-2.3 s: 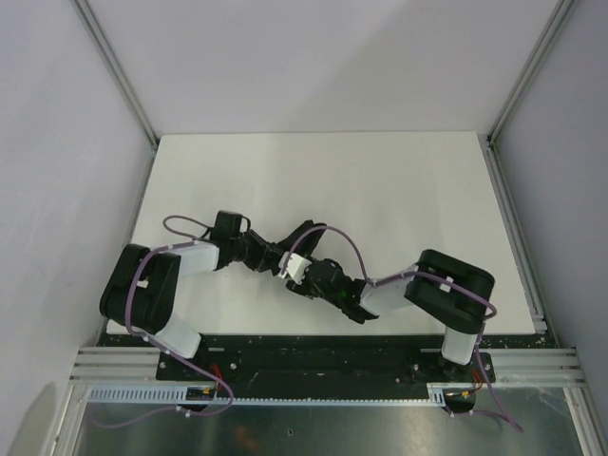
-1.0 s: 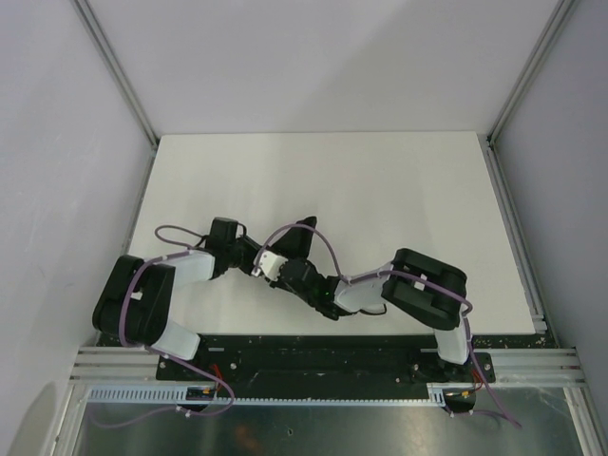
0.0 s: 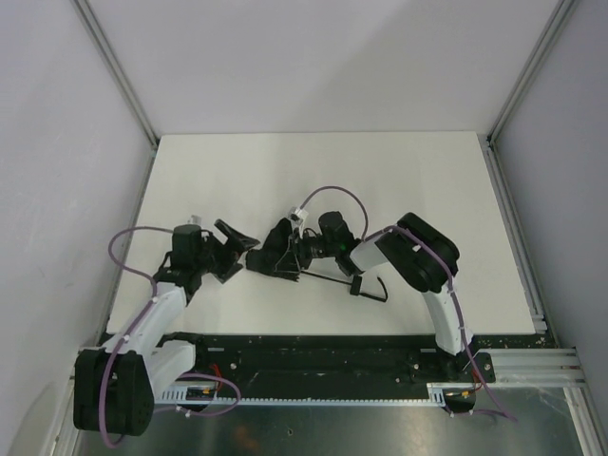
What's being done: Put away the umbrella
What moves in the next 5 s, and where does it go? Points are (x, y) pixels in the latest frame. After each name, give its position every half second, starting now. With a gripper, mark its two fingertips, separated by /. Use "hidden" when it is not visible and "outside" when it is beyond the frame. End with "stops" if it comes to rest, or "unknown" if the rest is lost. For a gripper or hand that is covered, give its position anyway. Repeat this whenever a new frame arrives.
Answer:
robot's left gripper: (243, 264)/(257, 242) (258, 290)/(269, 263) (262, 275)/(269, 251) (268, 260)/(269, 256) (269, 258)/(272, 252) (270, 259)/(272, 252) (271, 258)/(274, 251) (254, 265)/(266, 242) (247, 271)/(258, 245) (261, 263)/(270, 241) (265, 252)/(266, 250)
robot's right gripper: (276, 271)/(278, 268) (276, 273)/(279, 272) (276, 272)/(279, 271) (278, 267)/(281, 266) (277, 268)/(288, 263) (276, 276)/(295, 254) (279, 265)/(288, 254) (274, 257)/(279, 251) (274, 259)/(278, 254) stops

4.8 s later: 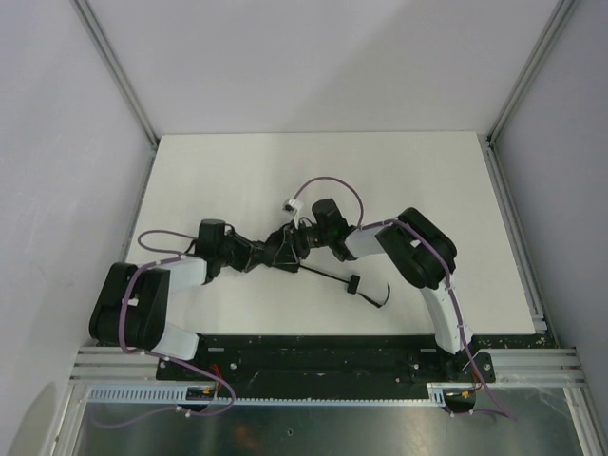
black folding umbrella: (295, 258) (296, 266) (294, 266) (292, 265) (292, 265) (292, 265) (291, 270) (290, 273) stops
robot's left gripper: (263, 257)/(266, 250) (268, 254)/(269, 252) (266, 256)/(267, 253) (261, 255)/(263, 252) (250, 266)/(261, 246) (254, 265)/(267, 242) (259, 263)/(269, 244) (264, 257)/(268, 249) (264, 258)/(268, 250) (263, 261)/(268, 252) (260, 262)/(265, 253)
robot's right gripper: (275, 264)/(279, 259) (279, 266)/(290, 258) (280, 277)/(295, 255) (276, 262)/(280, 257) (270, 264)/(275, 258) (273, 266)/(277, 264) (273, 265)/(275, 267) (273, 266)/(276, 268) (275, 272)/(295, 260) (270, 275)/(285, 258) (272, 271)/(278, 264)

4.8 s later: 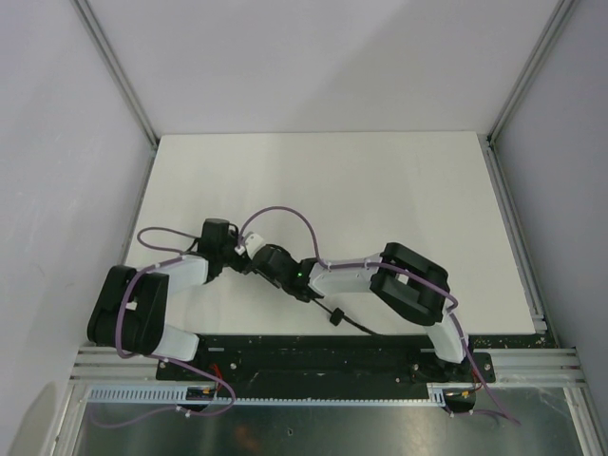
black folding umbrella: (286, 275) (291, 277) (296, 281) (296, 274) (298, 248) (286, 265) (278, 285) (270, 305) (270, 313) (275, 305) (287, 284)
robot's left gripper: (262, 261)/(266, 252) (256, 273)/(269, 249) (262, 274)/(274, 252) (271, 259)/(275, 251) (278, 219)/(281, 217) (278, 242)/(278, 252) (277, 269)/(275, 283) (279, 293)/(274, 308) (279, 306)/(272, 321) (282, 293)/(277, 309) (290, 232)/(293, 234)
robot's right gripper: (274, 269)/(279, 264) (277, 272)/(283, 264) (277, 275)/(282, 266) (279, 274)/(288, 260) (318, 228)/(347, 215) (324, 238)/(330, 236) (311, 270)/(309, 259) (287, 312)/(286, 309) (292, 313)/(293, 304) (308, 293)/(308, 281) (319, 269)/(339, 249)

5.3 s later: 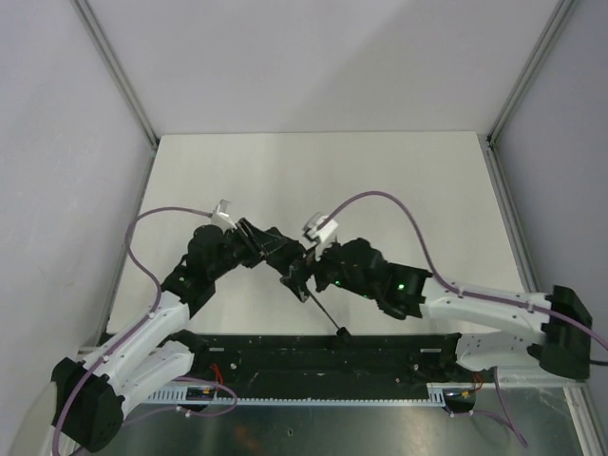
black folding umbrella: (295, 270) (294, 278) (296, 281) (302, 274) (319, 260) (327, 252) (330, 248) (330, 250) (330, 248) (340, 242) (352, 244)
robot's left gripper: (280, 244)/(285, 239) (278, 263)/(283, 255) (276, 259)/(281, 250) (273, 256)/(280, 246) (250, 237)/(266, 231) (298, 258)/(304, 262) (299, 257)/(309, 261) (309, 250)/(314, 252) (316, 253)/(316, 253) (303, 258)/(303, 258) (302, 257)/(302, 257)
robot's right gripper: (282, 278)/(305, 253) (277, 286)/(297, 262) (289, 277)/(297, 266) (288, 275)/(294, 266) (308, 262)/(314, 254) (315, 254)/(321, 246) (317, 253)/(322, 246) (316, 254)/(321, 247) (316, 252)/(322, 245) (326, 245)/(331, 241) (335, 243)/(337, 241)

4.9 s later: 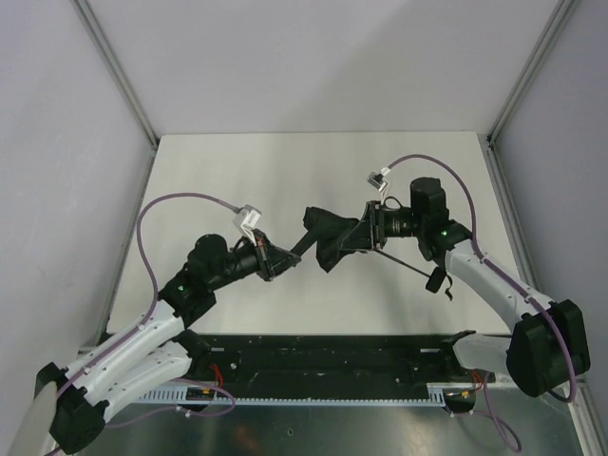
black folding umbrella: (356, 244) (337, 244) (329, 262) (331, 260) (335, 247) (340, 233) (348, 234) (357, 236) (356, 233) (344, 222) (327, 256)
robot's left gripper: (299, 256)/(299, 256) (305, 259)/(305, 259) (297, 244)/(297, 244) (298, 246)/(298, 246) (294, 260)/(294, 260) (292, 269)/(292, 269) (288, 276)/(288, 276) (275, 265)/(285, 265) (288, 283)/(294, 265) (283, 266)/(289, 258) (268, 246)/(275, 258)
robot's right gripper: (338, 243)/(341, 241) (318, 245)/(319, 243) (313, 273)/(311, 270) (315, 266)/(314, 262) (317, 253)/(321, 247) (329, 225)/(334, 222) (325, 239)/(329, 233) (341, 241)/(347, 235) (341, 250)/(343, 242) (326, 224)/(325, 218) (314, 271)/(313, 266)

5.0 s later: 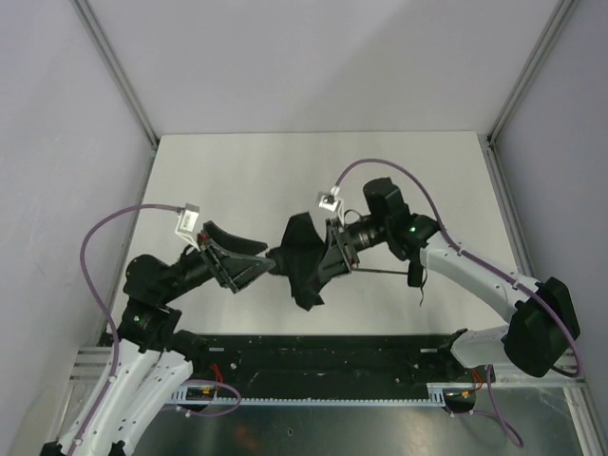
black folding umbrella: (326, 261) (364, 218) (374, 200) (349, 247) (324, 295) (323, 297) (323, 297) (322, 296) (321, 288) stops
robot's left gripper: (267, 243)/(274, 257) (269, 246)/(275, 256) (267, 249)/(275, 254) (255, 252)/(269, 244) (285, 230)/(304, 220) (306, 232)/(326, 228) (303, 240)/(322, 240) (306, 230)/(306, 230) (294, 228)/(304, 224) (312, 268)/(312, 268) (312, 272)/(312, 272)
robot's right gripper: (312, 277)/(312, 272) (344, 226)/(348, 222) (351, 203)/(359, 197) (321, 288)/(326, 279) (316, 305)/(319, 297) (314, 307)/(317, 298) (317, 303)/(321, 294) (317, 302)/(321, 293) (317, 294)/(322, 285) (313, 287)/(317, 278) (313, 288)/(317, 279)

